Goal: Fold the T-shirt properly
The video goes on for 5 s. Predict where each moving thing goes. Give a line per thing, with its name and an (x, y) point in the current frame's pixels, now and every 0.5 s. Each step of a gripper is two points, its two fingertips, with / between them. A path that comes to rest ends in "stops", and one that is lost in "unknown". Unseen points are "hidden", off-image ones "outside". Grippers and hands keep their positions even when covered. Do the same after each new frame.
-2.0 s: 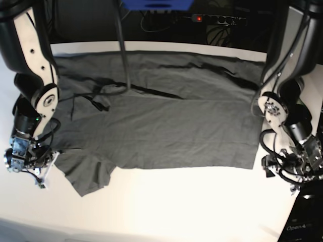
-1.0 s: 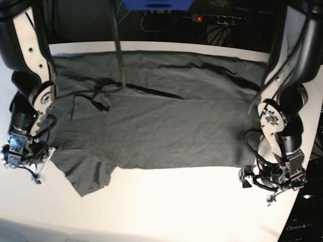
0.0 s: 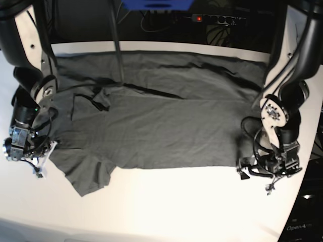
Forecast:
robot's left gripper: (255, 167)/(237, 169) (253, 164)/(237, 166) (246, 162)/(245, 162) (246, 157)/(245, 158) (246, 154)/(245, 154) (245, 152)/(244, 152) stops
robot's right gripper: (49, 150)/(48, 150) (48, 150)/(48, 150) (46, 149)/(46, 149) (40, 155)/(39, 155) (26, 169)/(26, 169) (42, 165)/(42, 165) (48, 160)/(36, 161) (50, 161)/(38, 162) (57, 154)/(46, 155) (58, 154)/(46, 155) (47, 167)/(35, 168)

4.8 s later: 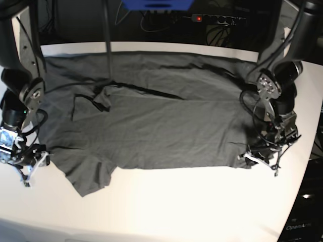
dark grey T-shirt: (148, 113) (148, 113) (148, 113) (148, 113) (148, 113) (148, 113) (147, 112) (146, 112) (145, 112) (143, 108) (140, 98)
robot's left gripper: (245, 151)/(244, 152) (245, 151)/(244, 151) (245, 151)/(244, 151) (245, 150)/(244, 151) (245, 150)/(244, 150) (245, 150)/(244, 150) (244, 151)/(243, 151) (236, 152)/(235, 153) (227, 151)/(226, 151) (235, 132)/(234, 131) (249, 116)/(248, 116)
robot's right gripper: (48, 162)/(36, 163) (56, 161)/(45, 161) (53, 163)/(42, 162) (54, 155)/(43, 155) (56, 155)/(52, 155) (54, 155)/(53, 155) (48, 153)/(47, 153) (48, 149)/(46, 149) (48, 149)/(47, 150) (42, 147)/(40, 147) (38, 136)/(36, 136)

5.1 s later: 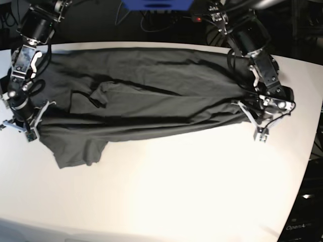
robot's left gripper: (252, 114)/(251, 114) (260, 127)/(259, 126) (274, 132)/(273, 132) (277, 122)/(276, 121) (264, 133)/(263, 133) (264, 140)/(248, 136) (252, 139)/(235, 135) (254, 132)/(238, 129) (245, 126)/(229, 123) (245, 125)/(230, 122) (241, 126)/(237, 125)
robot's right gripper: (36, 135)/(35, 136) (35, 138)/(33, 139) (31, 135)/(29, 135) (18, 126)/(16, 126) (21, 122)/(19, 123) (21, 123)/(19, 123) (24, 124)/(22, 124) (24, 124)/(22, 125) (24, 125)/(22, 126) stops

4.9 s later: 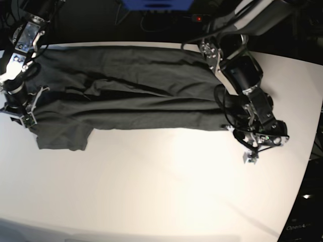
robot's left gripper: (241, 126)/(237, 125) (240, 124)/(239, 123) (251, 123)/(250, 123) (255, 127)/(253, 127) (265, 131)/(248, 129) (254, 124)/(239, 124) (255, 125)/(240, 125) (244, 132)/(236, 132) (233, 125)/(231, 125) (240, 127)/(238, 127) (241, 125)/(239, 125)
robot's right gripper: (26, 126)/(24, 127) (26, 126)/(25, 127) (26, 126)/(24, 126) (25, 126)/(24, 127) (26, 126)/(24, 126) (25, 126)/(24, 127) (25, 126)/(24, 127) (25, 126)/(24, 127) (25, 126)/(24, 127) (22, 131)/(20, 131) (25, 123)/(23, 124)

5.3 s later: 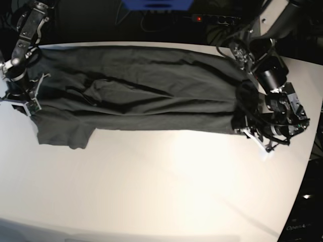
dark grey T-shirt: (137, 91) (136, 87) (138, 86) (138, 85) (138, 84) (136, 83) (135, 82) (133, 81) (132, 81) (131, 80) (132, 77)
robot's left gripper: (235, 126)/(233, 126) (242, 128)/(241, 128) (243, 125)/(241, 125) (240, 118)/(239, 119) (247, 103)/(246, 103) (244, 104)/(243, 104) (232, 104)/(231, 104) (225, 95)/(224, 94) (242, 86)/(240, 85) (241, 78)/(240, 76) (240, 82)/(238, 81)
robot's right gripper: (26, 114)/(25, 115) (12, 108)/(10, 108) (16, 97)/(14, 97) (16, 94)/(14, 94) (20, 90)/(18, 90) (13, 96)/(11, 96) (15, 101)/(13, 101) (16, 100)/(14, 100) (16, 102)/(14, 102) (13, 103)/(11, 103) (5, 95)/(3, 95)

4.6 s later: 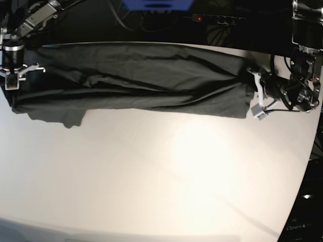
dark grey T-shirt: (131, 79) (132, 77) (133, 75) (133, 73) (133, 74) (133, 74) (133, 74) (133, 74) (133, 75) (132, 80) (131, 91)
robot's left gripper: (242, 78)/(241, 77) (241, 84)/(240, 83) (241, 84)/(240, 83) (242, 84)/(241, 83) (242, 84)/(241, 83) (243, 84)/(242, 83) (243, 86)/(242, 85) (243, 86)/(242, 85) (242, 86)/(241, 85) (242, 86)/(241, 85) (236, 96)/(235, 95)
robot's right gripper: (9, 104)/(7, 104) outside outside (0, 65)/outside (3, 65)/(2, 64) (9, 57)/(8, 57) (15, 59)/(6, 54) (23, 58)/(8, 50) (20, 58)/(14, 55) (25, 73)/(22, 72) (25, 97)/(22, 96)

